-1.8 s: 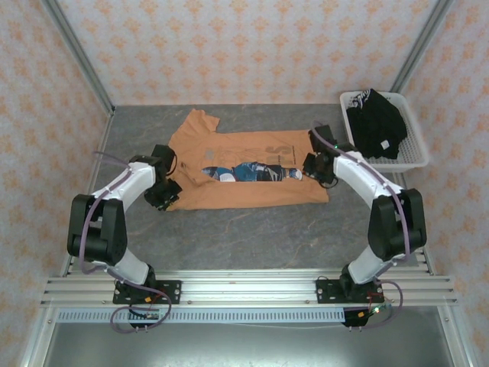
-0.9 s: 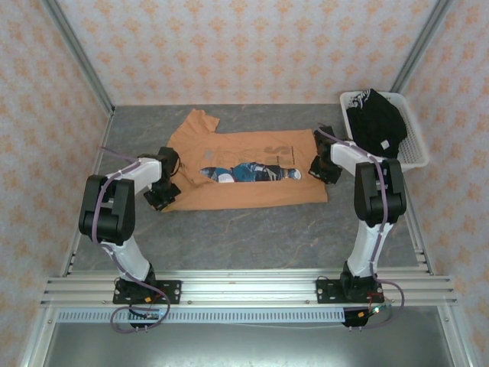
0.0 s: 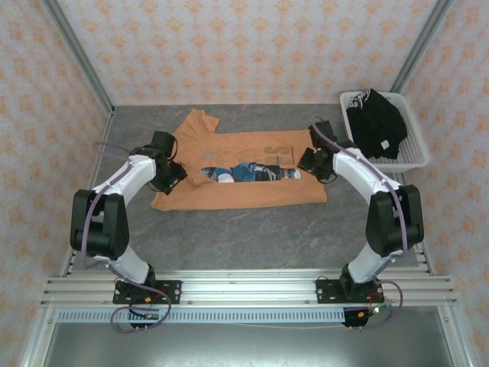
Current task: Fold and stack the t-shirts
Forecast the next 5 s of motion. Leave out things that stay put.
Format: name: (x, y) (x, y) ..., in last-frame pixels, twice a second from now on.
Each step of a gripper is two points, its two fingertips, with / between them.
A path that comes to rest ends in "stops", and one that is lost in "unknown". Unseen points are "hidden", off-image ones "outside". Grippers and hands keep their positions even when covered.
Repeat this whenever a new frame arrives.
orange t-shirt: (238, 167) (238, 167) (238, 167) (238, 167) (238, 167) (238, 167) (237, 167) (236, 168) (236, 169) (235, 172) (232, 188)
robot's left gripper: (172, 187)/(181, 180) (190, 185)/(197, 178) (200, 166)/(200, 166) (207, 164)/(207, 164) (210, 162)/(210, 162) (210, 160)/(220, 154) (173, 190)/(179, 185) (155, 207)/(159, 204) (147, 202)/(156, 194) (170, 196)/(176, 190) (168, 217)/(173, 212)
robot's right gripper: (304, 166)/(314, 171) (277, 173)/(288, 178) (278, 173)/(288, 178) (278, 174)/(288, 180) (278, 175)/(288, 181) (278, 177)/(287, 182) (298, 187)/(306, 192) (317, 198)/(322, 201) (321, 194)/(330, 200) (309, 190)/(315, 193) (307, 208)/(313, 211)

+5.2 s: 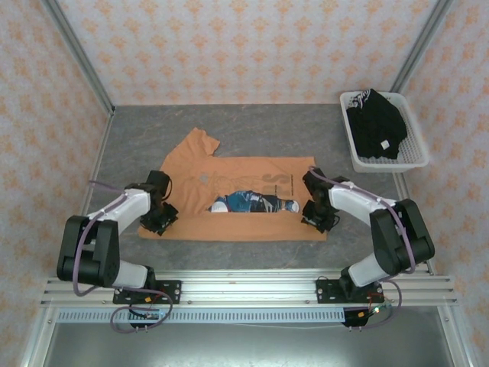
orange t-shirt: (231, 195) (230, 203) (230, 203) (230, 203) (230, 203) (230, 203) (230, 203) (230, 202) (231, 205) (233, 214) (232, 219)
robot's left gripper: (164, 230)/(170, 225) (159, 207)/(168, 199) (178, 137)/(187, 129) (185, 137)/(194, 130) (186, 140)/(190, 138) (191, 139)/(191, 139) (189, 133)/(189, 133) (187, 138)/(187, 138) (176, 146)/(176, 146) (163, 181)/(163, 181) (157, 208)/(157, 208)
robot's right gripper: (309, 225)/(316, 229) (309, 210)/(320, 217) (295, 159)/(306, 165) (292, 153)/(303, 159) (296, 152)/(307, 158) (306, 159)/(316, 164) (307, 162)/(314, 165) (310, 162)/(310, 162) (314, 159)/(314, 159) (315, 175)/(315, 175) (322, 192)/(322, 192)

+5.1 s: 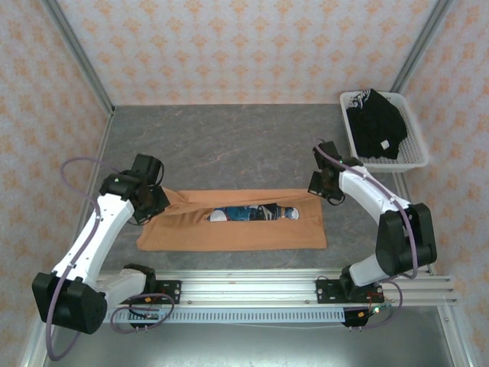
robot's left gripper: (157, 210)/(157, 210) (162, 225)/(162, 225) (167, 232)/(167, 232) (176, 232)/(176, 232) (179, 233)/(179, 233) (187, 234)/(187, 234) (188, 236)/(188, 236) (175, 239)/(175, 239) (163, 225)/(163, 225) (140, 231)/(147, 227) (157, 229)/(166, 221)
robot's right gripper: (322, 192)/(322, 192) (322, 208)/(322, 208) (319, 206)/(330, 210) (313, 210)/(316, 212) (317, 208)/(318, 208) (318, 224)/(319, 224) (317, 220)/(321, 222) (313, 222)/(316, 223) (313, 221)/(316, 222) (313, 221)/(316, 222) (314, 215)/(317, 216)

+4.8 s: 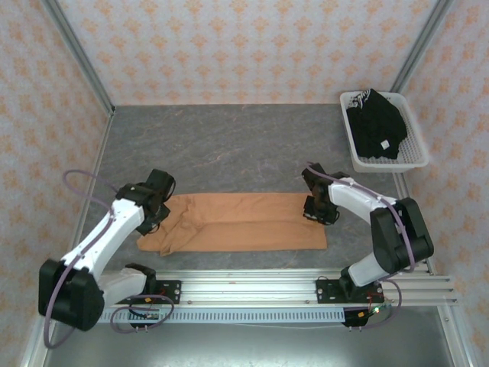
robot's left gripper: (144, 226)/(155, 217) (158, 254)/(170, 243) (157, 258)/(165, 240) (162, 260)/(164, 252) (160, 241)/(160, 241) (152, 229)/(152, 229) (143, 231)/(153, 221) (144, 199)/(154, 185) (144, 201)/(155, 188) (147, 209)/(154, 200) (148, 200)/(148, 200)
robot's right gripper: (315, 219)/(317, 220) (313, 213)/(316, 214) (312, 213)/(315, 214) (311, 213)/(314, 214) (311, 213)/(313, 214) (311, 214)/(313, 215) (310, 214)/(314, 215) (304, 201)/(309, 202) (302, 199)/(306, 200) (302, 201)/(306, 203) (304, 203)/(308, 205)

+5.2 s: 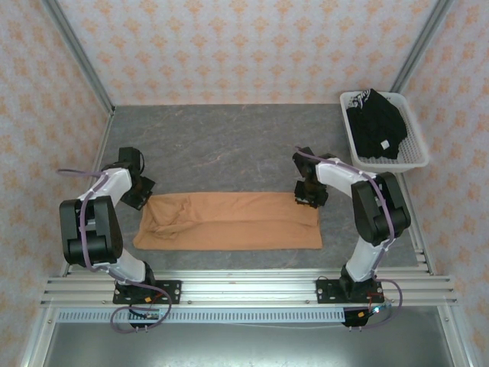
orange t-shirt: (228, 221) (228, 218) (228, 218) (227, 218) (227, 216) (239, 197) (251, 180) stops
robot's left gripper: (145, 199)/(145, 199) (143, 188)/(143, 188) (132, 194)/(141, 183) (160, 225)/(165, 218) (156, 222)/(159, 218) (195, 147)/(198, 144) (221, 123)/(230, 112) (208, 160)/(219, 150) (222, 253)/(236, 246) (230, 250)/(234, 248) (235, 245)/(235, 245)
robot's right gripper: (305, 204)/(309, 205) (306, 205)/(309, 205) (305, 203)/(309, 204) (302, 195)/(306, 196) (305, 199)/(307, 199) (300, 224)/(303, 225) (277, 226)/(282, 229) (292, 201)/(304, 208) (288, 229)/(299, 235) (283, 237)/(294, 242) (287, 240)/(291, 242)

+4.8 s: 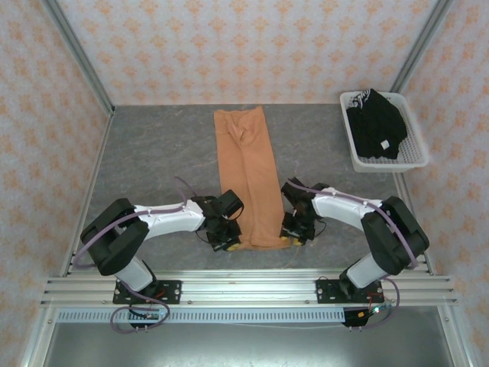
orange t-shirt: (251, 180) (250, 180) (247, 182) (246, 173) (245, 165) (244, 156) stops
robot's left gripper: (235, 246)/(236, 245) (230, 245)/(230, 245) (226, 242)/(226, 242) (225, 200)/(225, 200) (221, 173)/(221, 173) (220, 159)/(220, 159) (209, 167)/(223, 158) (208, 210)/(217, 197) (217, 202)/(222, 190) (217, 201)/(224, 188) (221, 201)/(224, 196)
robot's right gripper: (284, 239)/(292, 242) (282, 236)/(282, 236) (282, 234)/(282, 234) (277, 190)/(277, 190) (271, 163)/(271, 163) (268, 151)/(268, 151) (269, 151)/(279, 157) (272, 190)/(283, 197) (268, 190)/(276, 196) (271, 188)/(279, 195) (272, 187)/(280, 193)

